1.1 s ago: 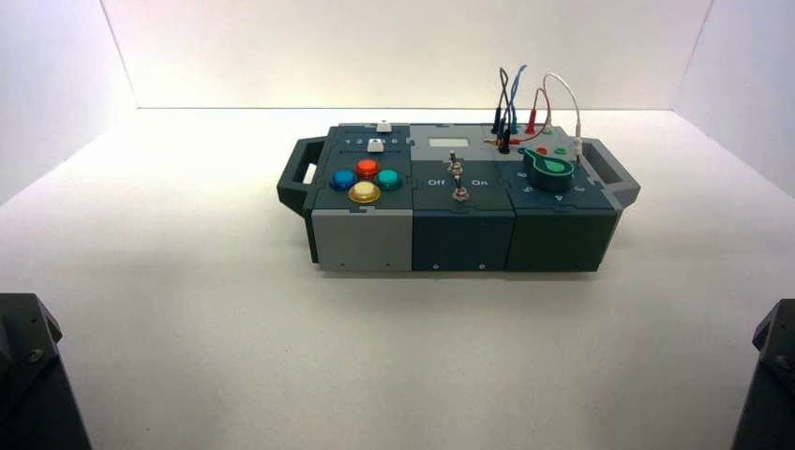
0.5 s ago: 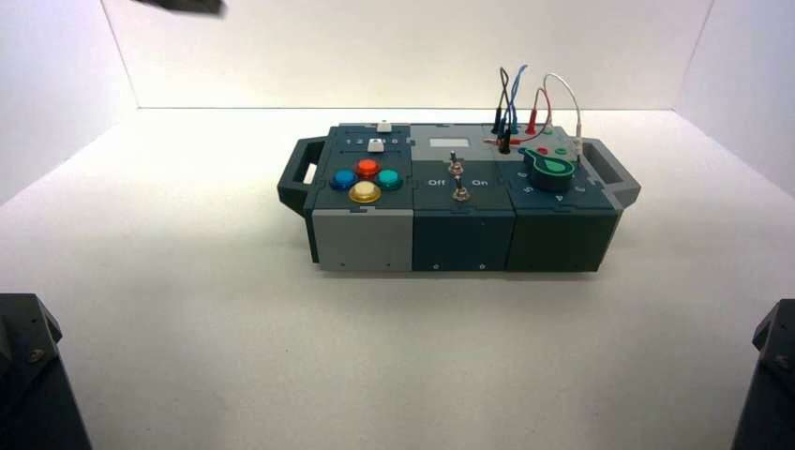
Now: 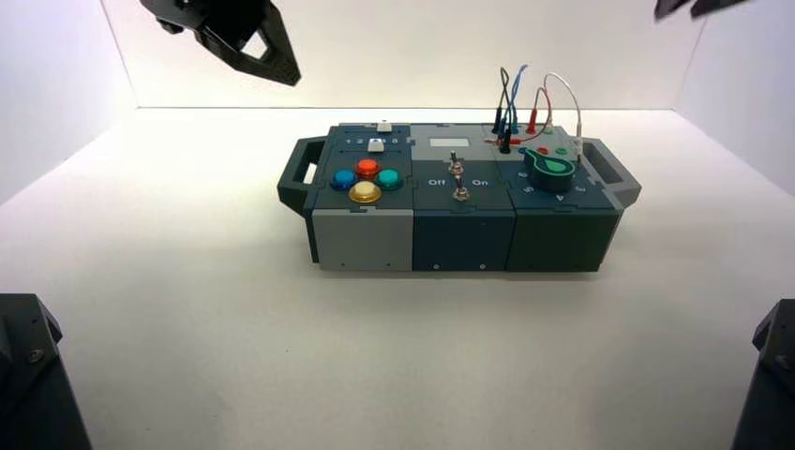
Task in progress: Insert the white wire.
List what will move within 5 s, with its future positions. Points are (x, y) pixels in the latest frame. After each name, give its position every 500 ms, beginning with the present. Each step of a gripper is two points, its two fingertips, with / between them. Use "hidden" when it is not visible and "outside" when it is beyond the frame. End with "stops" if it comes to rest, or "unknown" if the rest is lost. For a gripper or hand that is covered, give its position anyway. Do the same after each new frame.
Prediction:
robot's left gripper: (291, 78)/(291, 78) (307, 74)/(307, 74) (319, 8)/(319, 9) (349, 14)/(350, 14) (348, 18)/(348, 19) (342, 36)/(342, 36) (332, 42)/(332, 42) (333, 49)/(333, 49) stops
robot's right gripper: outside (655, 41)/(738, 42) (652, 51)/(730, 49) (633, 59)/(706, 54) (601, 91)/(667, 84) (591, 107)/(655, 100) (579, 113)/(641, 105) (563, 124)/(622, 115) (568, 131)/(615, 122) (570, 136)/(604, 129) (584, 113)/(585, 113)

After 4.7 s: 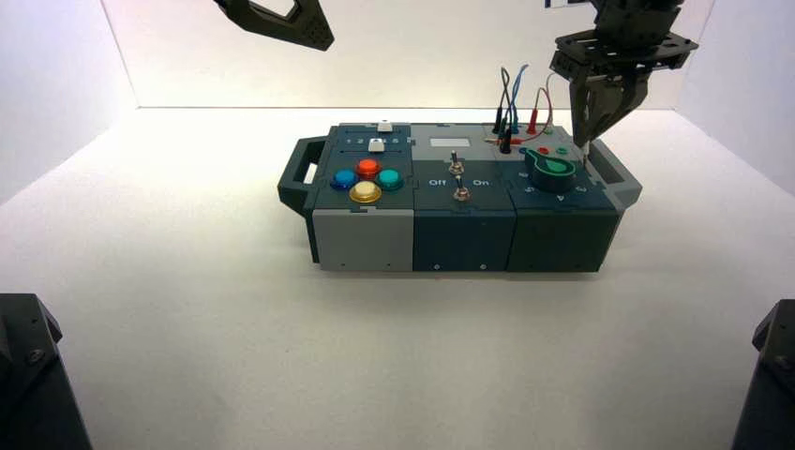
white wire: (569, 113) (563, 94) (560, 97) (555, 101) (555, 103) (554, 106) (553, 109) (554, 110) (559, 108) stops
robot's left gripper: (333, 49)/(333, 49) (332, 47)/(332, 47) (330, 47)/(330, 47) (329, 47)/(329, 47) (329, 45)/(329, 46) (329, 45)/(329, 45) (328, 45)/(328, 45) (325, 44)/(325, 44) (321, 44)/(321, 45) (315, 53)/(315, 53) (314, 53)/(314, 53)
robot's right gripper: (587, 132)/(588, 132) (584, 98)/(585, 98) (576, 104)/(576, 104) (566, 112)/(567, 112) (568, 115)/(568, 115) (566, 119)/(567, 119) (566, 132)/(567, 131) (556, 139)/(576, 133) (556, 119)/(594, 110) (572, 102)/(614, 92) (576, 106)/(618, 97)

